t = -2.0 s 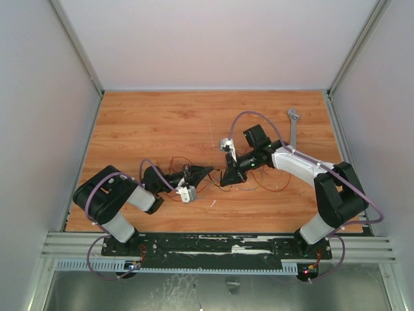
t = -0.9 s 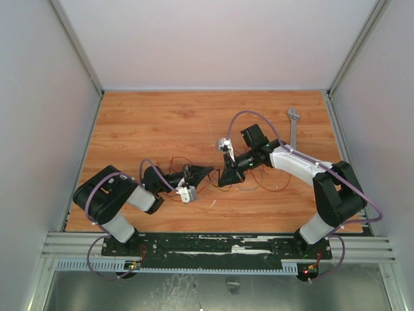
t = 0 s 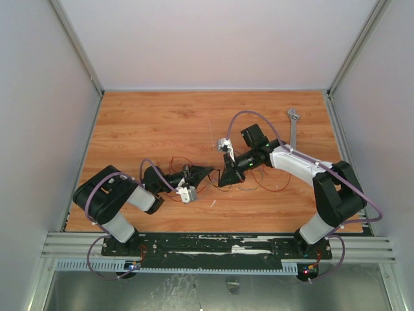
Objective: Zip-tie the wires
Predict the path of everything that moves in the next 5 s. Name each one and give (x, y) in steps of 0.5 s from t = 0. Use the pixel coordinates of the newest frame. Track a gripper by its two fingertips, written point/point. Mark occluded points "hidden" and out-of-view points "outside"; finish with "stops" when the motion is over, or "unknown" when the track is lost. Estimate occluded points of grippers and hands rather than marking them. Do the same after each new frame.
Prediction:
right gripper: (218, 185)/(219, 187) (218, 185)/(220, 187) (219, 185)/(220, 187) (219, 184)/(220, 185) (219, 183)/(221, 184) (219, 183)/(221, 185) (219, 183)/(220, 184) (219, 182)/(220, 183) (220, 178)/(221, 179) (221, 173)/(222, 175) (221, 172)/(221, 177)

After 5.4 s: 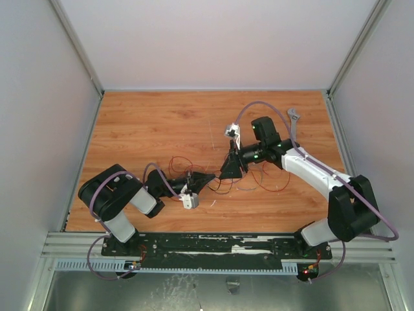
black zip tie: (215, 184) (215, 184) (215, 184) (215, 184) (215, 184) (214, 184) (209, 189) (206, 191) (204, 188) stops
left gripper: (215, 175)/(215, 176) (215, 175)/(215, 176) (215, 175)/(215, 176) (215, 175)/(215, 176) (215, 175)/(215, 176) (215, 175)/(215, 176) (215, 176)/(215, 177) (214, 175)/(214, 176) (212, 168)/(212, 169) (211, 167)/(211, 167) (211, 167)/(211, 165)
right gripper: (220, 170)/(219, 179) (218, 174)/(218, 180) (218, 176)/(218, 180) (217, 178)/(219, 180) (217, 178)/(219, 179) (216, 174)/(217, 176) (214, 167)/(215, 169) (219, 156)/(216, 162) (236, 141)/(226, 156) (236, 150)/(224, 170) (236, 159)/(223, 183)

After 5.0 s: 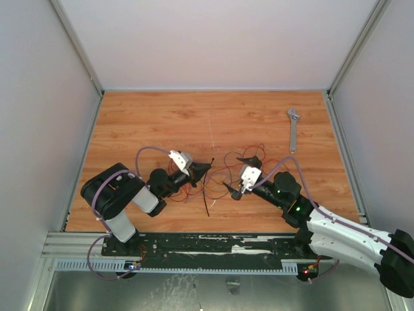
right gripper: (237, 158)/(223, 182) (232, 171)/(224, 191) (222, 181)/(221, 196) (215, 182)/(214, 199) (210, 183)/(210, 200) (205, 183)/(205, 201) (201, 188)/(202, 205) (198, 194)/(200, 208) (197, 199)/(199, 210) (196, 204)/(197, 211) (196, 205)/(197, 209)

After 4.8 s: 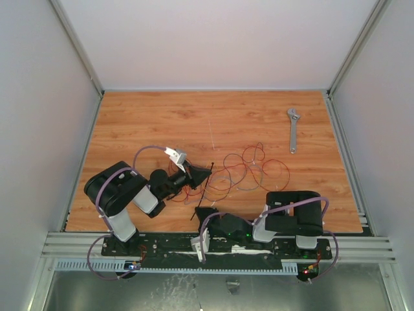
black zip tie: (202, 191) (205, 188) (210, 184) (214, 183) (215, 185) (216, 184) (219, 182) stops
left gripper: (212, 172)/(212, 171) (214, 172)/(214, 171) (216, 171)/(216, 170) (220, 172)/(220, 170) (219, 175)/(219, 173) (219, 173)/(219, 172) (220, 171)/(220, 171) stops
right gripper: (195, 207)/(197, 211) (196, 202)/(197, 204) (204, 199)/(204, 200) (212, 195)/(212, 196) (216, 194)/(217, 196) (218, 192)/(219, 193) (222, 188)/(222, 190) stops

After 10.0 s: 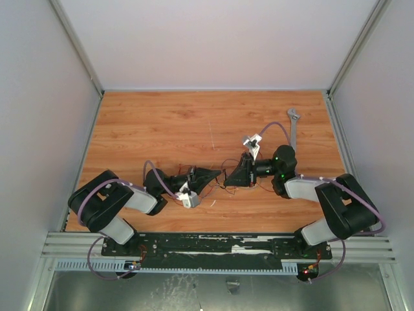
left gripper: (221, 171)/(221, 172) (221, 171)/(221, 173) (220, 171)/(220, 173) (220, 172)/(220, 173) (219, 173)/(219, 174) (219, 174)/(219, 176) (219, 175)/(219, 176) (220, 176)/(220, 177) stops
right gripper: (223, 183)/(224, 185) (223, 183)/(224, 184) (223, 182)/(223, 183) (223, 181)/(223, 182) (222, 179)/(222, 180) (221, 176)/(221, 178) (220, 175)/(221, 176) (222, 176)/(223, 177) (223, 178)/(224, 179) stops

